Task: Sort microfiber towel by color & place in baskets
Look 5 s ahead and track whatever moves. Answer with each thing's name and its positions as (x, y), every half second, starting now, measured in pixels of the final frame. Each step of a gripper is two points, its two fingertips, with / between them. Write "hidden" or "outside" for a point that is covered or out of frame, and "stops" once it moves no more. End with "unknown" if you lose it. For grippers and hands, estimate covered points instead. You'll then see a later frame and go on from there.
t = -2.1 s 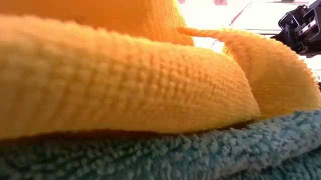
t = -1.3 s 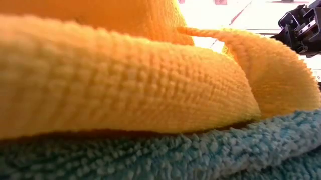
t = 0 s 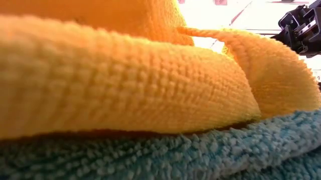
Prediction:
robot's right gripper: (251, 47)/(251, 47) (251, 47)/(251, 47) (251, 47)/(251, 47) (251, 47)/(251, 47) (248, 48)/(248, 48) (238, 31)/(238, 31) (249, 70)/(254, 69) (247, 101)/(257, 101) (252, 114)/(254, 114) (249, 57)/(249, 57) (210, 11)/(210, 11)

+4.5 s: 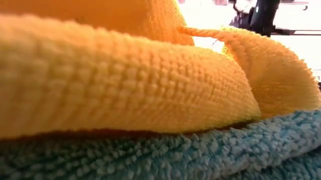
robot's left gripper: (77, 28)/(72, 22) (77, 28)/(72, 22) (77, 28)/(72, 22) (77, 28)/(72, 22) (77, 28)/(73, 22) (77, 28)/(72, 22) (77, 28)/(72, 22) (77, 28)/(72, 22) (80, 30)/(76, 25) (85, 40)/(84, 36) (81, 37)/(83, 36)
robot's right gripper: (249, 57)/(249, 57) (210, 11)/(210, 11) (165, 30)/(165, 30) (156, 86)/(156, 86) (157, 104)/(160, 105) (144, 69)/(150, 71) (173, 48)/(174, 48) (219, 36)/(219, 36) (241, 71)/(241, 71) (245, 73)/(245, 73) (239, 68)/(239, 68)

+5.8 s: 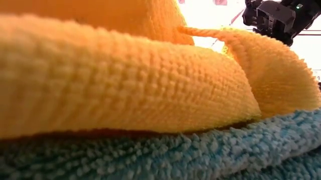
robot's left gripper: (76, 75)/(79, 75) (68, 89)/(76, 91) (70, 95)/(70, 96) (77, 71)/(77, 71) (100, 20)/(100, 20) outside (154, 40)/(154, 40) (160, 92)/(160, 92) (161, 95)/(162, 95) (166, 67)/(168, 65) (152, 31)/(152, 26)

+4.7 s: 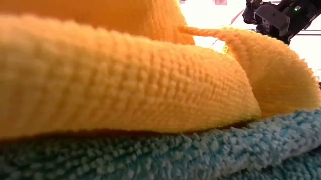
robot's left gripper: (161, 56)/(163, 54) (135, 6)/outside (59, 12)/(54, 3) (10, 47)/(4, 41) outside outside outside outside (151, 16)/(151, 16) (160, 64)/(160, 64) (158, 99)/(158, 100)

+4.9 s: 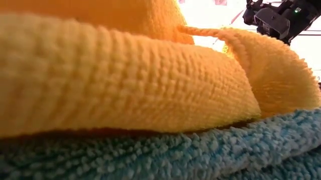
grey-blue microfiber towel: hidden hidden hidden hidden hidden hidden hidden hidden hidden (284, 46) (220, 20)
robot's left gripper: (159, 97)/(159, 97) (156, 95)/(159, 95) (153, 59)/(156, 57) (118, 35)/(120, 31) (94, 36)/(93, 32) (88, 42)/(85, 38) stops
robot's right gripper: (237, 69)/(237, 69) (237, 69)/(237, 69) (238, 70)/(238, 70) (238, 69)/(238, 69) (239, 69)/(239, 69) (274, 63)/(274, 63) (312, 82)/(313, 82) outside outside (260, 9)/(260, 9) outside

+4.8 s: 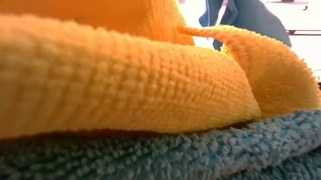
grey-blue microfiber towel: (243, 24) (185, 15) (185, 33) hidden hidden hidden hidden hidden hidden hidden hidden
robot's left gripper: (87, 42)/(85, 39) (87, 43)/(85, 39) (87, 43)/(85, 39) (87, 43)/(84, 39) (87, 43)/(84, 39) (87, 43)/(84, 39) (87, 43)/(84, 39) (87, 45)/(85, 40) (107, 30)/(105, 24) (132, 2)/outside outside
robot's right gripper: outside outside (181, 5)/(181, 5) (183, 66)/(183, 66) (157, 92)/(157, 92) (146, 94)/(148, 95) (148, 61)/(152, 63) (199, 37)/(200, 38) (251, 67)/(251, 68) (249, 84)/(250, 84) (247, 81)/(247, 81)

